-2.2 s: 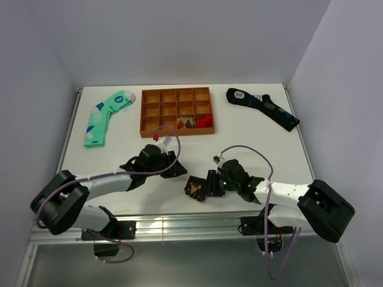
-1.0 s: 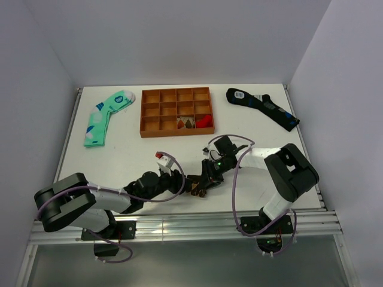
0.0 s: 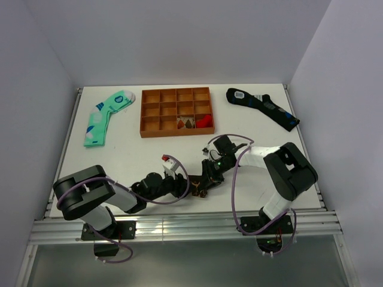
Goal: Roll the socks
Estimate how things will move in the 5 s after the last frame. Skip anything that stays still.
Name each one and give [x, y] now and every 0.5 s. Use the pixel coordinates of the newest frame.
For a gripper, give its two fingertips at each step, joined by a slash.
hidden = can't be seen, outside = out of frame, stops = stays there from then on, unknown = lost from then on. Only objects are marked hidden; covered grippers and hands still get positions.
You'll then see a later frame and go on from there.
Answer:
robot's left gripper: [190, 182]/[196, 186] [194, 183]/[196, 185] [196, 184]/[196, 184] [191, 176]/[197, 179] [195, 180]/[199, 183] [194, 183]/[198, 187] [193, 184]/[197, 188] [194, 185]/[197, 187] [196, 185]/[197, 186] stops
robot's right gripper: [200, 189]/[202, 190] [200, 189]/[202, 190] [201, 189]/[204, 190] [200, 189]/[203, 190] [200, 190]/[203, 190] [200, 190]/[203, 190] [200, 190]/[203, 190] [200, 190]/[203, 190] [200, 189]/[203, 190] [205, 186]/[210, 187] [206, 174]/[212, 173]

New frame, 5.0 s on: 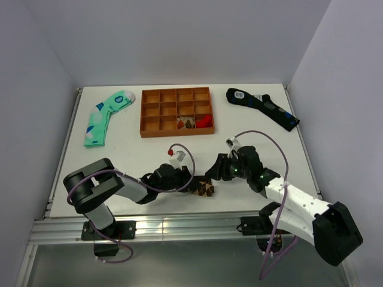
brown argyle socks: [202, 186] [200, 185] [199, 185] [196, 185] [193, 185] [190, 184] [188, 183] [185, 182] [177, 179] [170, 179] [166, 181]
robot's left gripper: [198, 186]/[200, 186] [196, 185]/[198, 185] [196, 185]/[198, 185] [193, 184]/[195, 184] [190, 183]/[192, 183] [187, 182]/[188, 182] [184, 181]/[186, 181] [183, 181]/[184, 181] [178, 174]/[180, 174] [173, 167]/[178, 165] [161, 161]/[166, 159]
robot's right gripper: [205, 174]/[211, 173] [200, 181]/[206, 178] [198, 186]/[206, 182] [194, 189]/[202, 185] [189, 191]/[198, 186] [184, 191]/[194, 185] [182, 191]/[190, 185] [181, 190]/[188, 184] [175, 186]/[181, 181] [167, 185]/[173, 181] [163, 186]/[169, 183]

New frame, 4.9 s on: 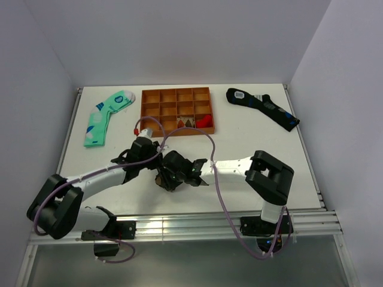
robot's left gripper: [164, 161]/[170, 159] [147, 169]/[152, 165] [145, 174]/[151, 169] [153, 180]/[159, 176] [154, 181]/[159, 177] [157, 184]/[163, 180] [157, 191]/[164, 186] [161, 188]/[167, 183] stops

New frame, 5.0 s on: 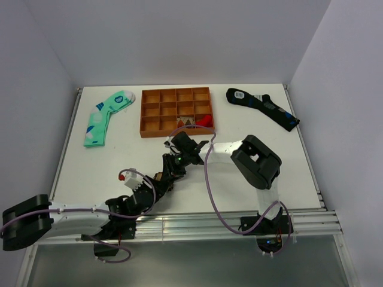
brown argyle socks: [164, 182] [164, 182] [163, 182] [164, 182] [165, 182] [166, 181] [166, 178] [164, 176] [163, 173] [160, 173] [160, 174]
robot's left gripper: [162, 188]/[168, 182] [162, 187]/[168, 181] [160, 187]/[167, 181] [162, 186]/[169, 180] [163, 186]/[170, 181] [164, 185]/[171, 180] [165, 183]/[172, 178] [165, 180]/[171, 176] [165, 178]/[170, 174] [163, 177]/[168, 175] [164, 179]/[168, 177]
robot's right gripper: [162, 184]/[167, 184] [162, 183]/[166, 183] [161, 183]/[165, 184] [163, 182]/[166, 183] [164, 182]/[168, 183] [165, 181]/[168, 183] [165, 179]/[168, 181] [164, 176]/[167, 179] [162, 174]/[165, 178] [160, 176]/[162, 180] [161, 179]/[164, 181]

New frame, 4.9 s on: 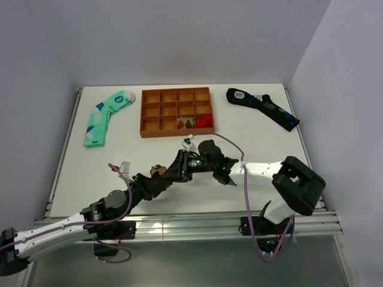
brown argyle socks: [160, 175] [159, 172] [146, 168] [149, 138] [160, 119] [169, 120] [169, 123] stops
robot's left gripper: [164, 179]/[168, 177] [163, 178]/[166, 176] [146, 169]/[150, 166] [147, 147]/[153, 143] [165, 117]/[172, 114] [167, 120]/[173, 118] [167, 121]/[173, 120] [168, 127]/[173, 124] [171, 127]/[176, 123] stops
robot's right gripper: [161, 179]/[163, 181] [163, 177]/[165, 178] [174, 204]/[177, 204] [188, 184]/[193, 183] [200, 173]/[205, 172] [202, 172]/[207, 171] [204, 174]/[208, 173] [204, 174]/[208, 173] [205, 176]/[209, 174] stops

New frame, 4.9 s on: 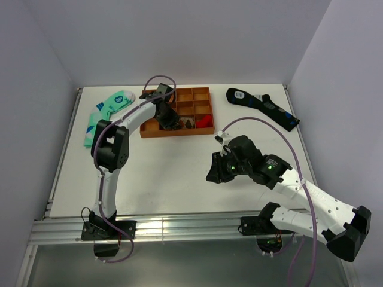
brown argyle socks: [169, 125] [168, 125] [165, 125] [161, 126] [159, 126] [159, 126] [152, 126] stops
orange compartment tray: [177, 112] [177, 112] [173, 113] [170, 113] [169, 113] [168, 113] [162, 113] stops
robot's left gripper: [173, 128]/[178, 124] [172, 128]/[176, 123] [167, 129]/[170, 124] [162, 129]/[165, 125] [161, 130]/[164, 125] [161, 130]/[164, 125] [154, 130]/[157, 126] stops
robot's right gripper: [207, 178]/[210, 177] [207, 179]/[210, 178] [208, 181]/[211, 180] [208, 181]/[211, 180] [206, 177]/[210, 176] [203, 128]/[208, 129] [204, 120]/[210, 121] [199, 122]/[204, 122] [198, 123]/[204, 124] [193, 118]/[198, 119] [195, 122]/[200, 123]

